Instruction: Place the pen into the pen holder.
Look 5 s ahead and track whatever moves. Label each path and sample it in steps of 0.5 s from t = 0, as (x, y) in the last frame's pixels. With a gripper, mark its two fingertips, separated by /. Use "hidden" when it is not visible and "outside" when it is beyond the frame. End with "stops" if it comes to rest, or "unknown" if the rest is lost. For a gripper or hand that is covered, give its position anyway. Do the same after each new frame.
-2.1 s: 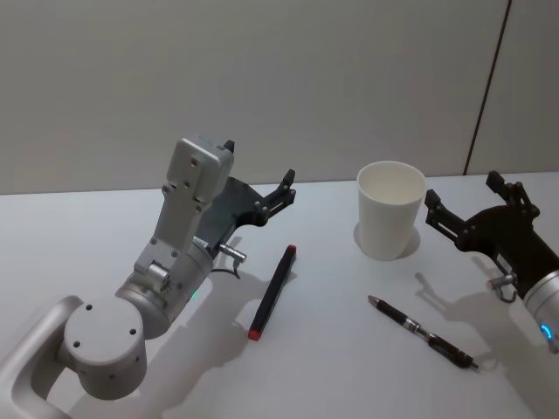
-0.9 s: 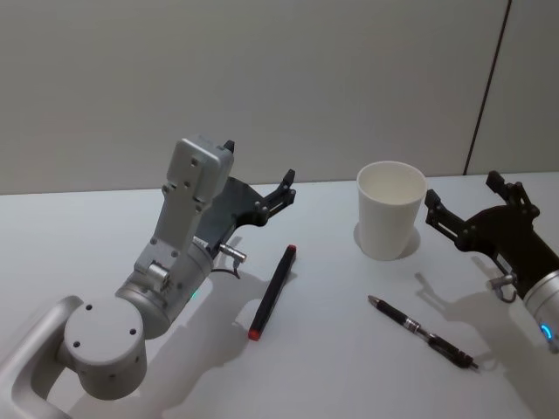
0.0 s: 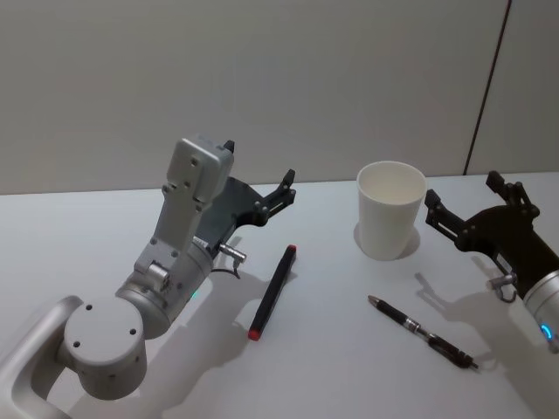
robot's right gripper: (430, 194)/(489, 175) (415, 207)/(471, 183) (414, 236)/(467, 205) (420, 272)/(469, 240) (408, 307)/(453, 273) (402, 328)/(446, 294) (399, 335)/(443, 302) (395, 340)/(438, 306) (392, 340)/(434, 307) (390, 340)/(430, 308) (391, 339)/(427, 310)

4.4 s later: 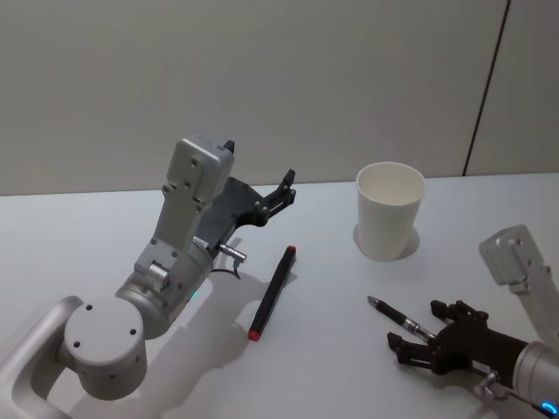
black and silver ballpoint pen: (424, 333) (424, 333) (424, 333) (424, 333) (424, 333) (424, 333) (424, 333) (424, 333) (421, 333) (414, 325) (404, 300)
robot's right gripper: (390, 340)/(431, 308) (391, 339)/(428, 310) (390, 337)/(423, 311) (391, 335)/(420, 311) (393, 333)/(418, 313) (396, 331)/(417, 314) (399, 329)/(416, 316) (402, 327)/(414, 317) (406, 324)/(412, 319) (403, 321)/(410, 316) (386, 293)/(392, 287)

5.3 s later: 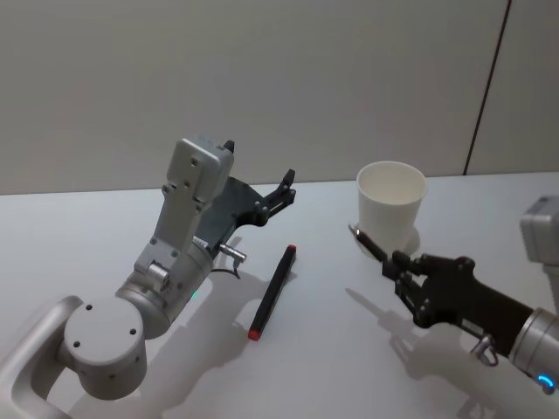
black and silver ballpoint pen: (401, 274) (419, 217) (434, 155) (418, 142) (402, 130) (386, 127) (371, 137) hidden hidden (380, 191) (380, 191)
robot's right gripper: (386, 265)/(392, 259) (406, 208)/(414, 201) (425, 143)/(434, 137) (417, 118)/(426, 113) (398, 114)/(406, 109) (374, 118)/(382, 112) (360, 125)/(367, 120) (348, 131)/(367, 117) (336, 140)/(375, 110) (341, 146)/(390, 110) (355, 151)/(405, 116)

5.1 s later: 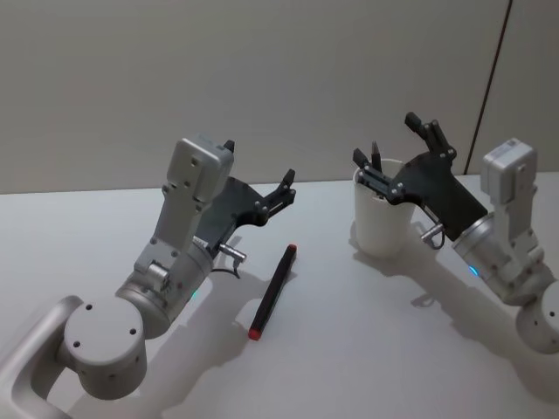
robot's left gripper: (232, 147)/(288, 176) (232, 147)/(288, 176) (232, 147)/(288, 176) (232, 147)/(288, 176) (232, 147)/(288, 176) (232, 152)/(288, 181) (229, 174)/(285, 202) (234, 204)/(290, 233) (247, 242)/(302, 271) (249, 261)/(304, 287) (251, 269)/(305, 292)
robot's right gripper: (356, 152)/(407, 116) (382, 158)/(436, 129) (410, 172)/(466, 150) (427, 190)/(487, 171) (430, 194)/(489, 175) stops

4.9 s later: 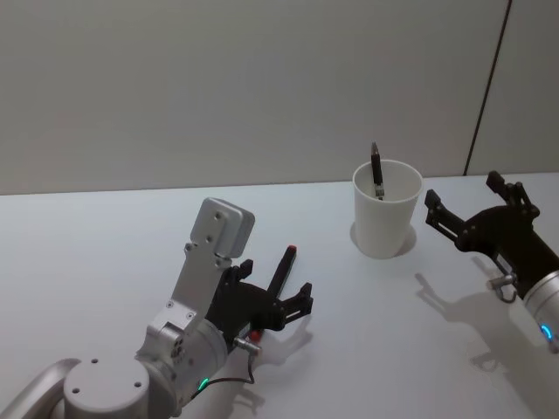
robot's left gripper: (251, 267)/(305, 291) (247, 275)/(302, 298) (246, 282)/(300, 304) (246, 289)/(300, 310) (241, 294)/(296, 313) (239, 297)/(294, 316) (242, 299)/(289, 315) (245, 300)/(287, 315) (256, 302)/(284, 312) (267, 306)/(277, 310) (266, 299)/(276, 303)

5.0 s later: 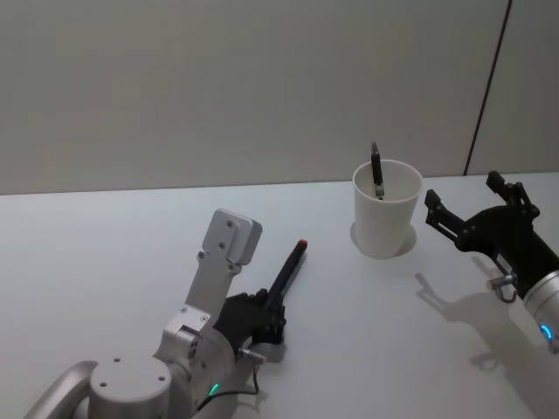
black marker with red ends: (277, 288) (276, 253) (274, 217) (310, 200) (348, 203) (361, 206) (368, 208) (374, 209) stops
robot's left gripper: (266, 299)/(276, 303) (250, 268)/(260, 271) (253, 234)/(264, 238) (291, 218)/(301, 224) (329, 221)/(339, 228) (347, 226)/(356, 234) (352, 227)/(362, 235) stops
robot's right gripper: (430, 194)/(489, 175) (430, 194)/(489, 175) (430, 194)/(489, 175) (430, 194)/(489, 175) (430, 194)/(489, 175) (430, 194)/(489, 175) (430, 192)/(489, 173) (440, 197)/(495, 179) (440, 207)/(486, 191) (430, 203)/(468, 194) (424, 179)/(459, 184)

